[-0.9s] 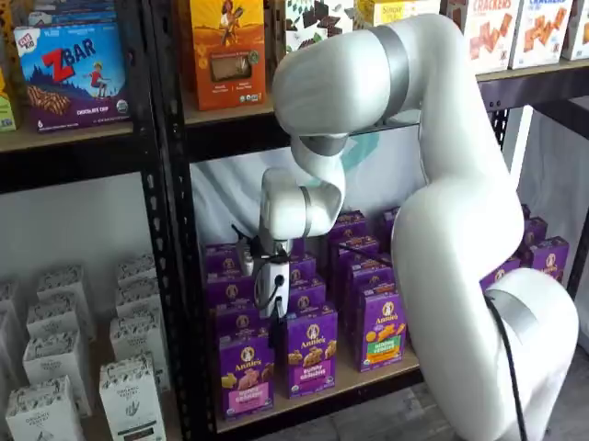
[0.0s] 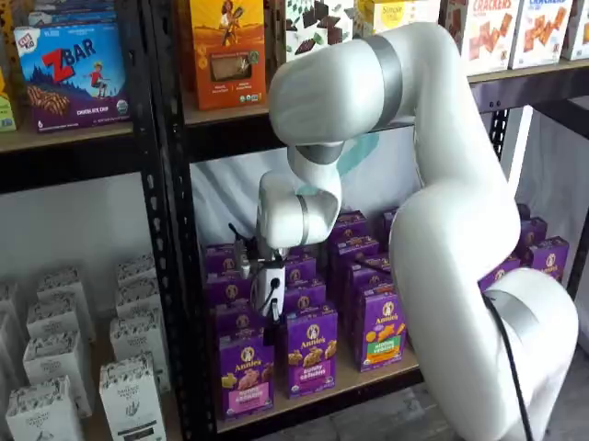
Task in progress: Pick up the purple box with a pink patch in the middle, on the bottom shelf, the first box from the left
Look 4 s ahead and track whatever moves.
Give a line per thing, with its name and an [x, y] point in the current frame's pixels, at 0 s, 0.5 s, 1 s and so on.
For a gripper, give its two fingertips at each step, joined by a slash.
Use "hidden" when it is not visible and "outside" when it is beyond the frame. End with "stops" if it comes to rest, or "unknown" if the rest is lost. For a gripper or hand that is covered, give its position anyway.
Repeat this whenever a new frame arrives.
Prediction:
robot gripper: [269, 346]/[265, 331] [265, 347]/[260, 332] [261, 356]/[257, 339] [260, 361]/[255, 344] [258, 366]/[254, 348] [257, 366]/[253, 352] stops

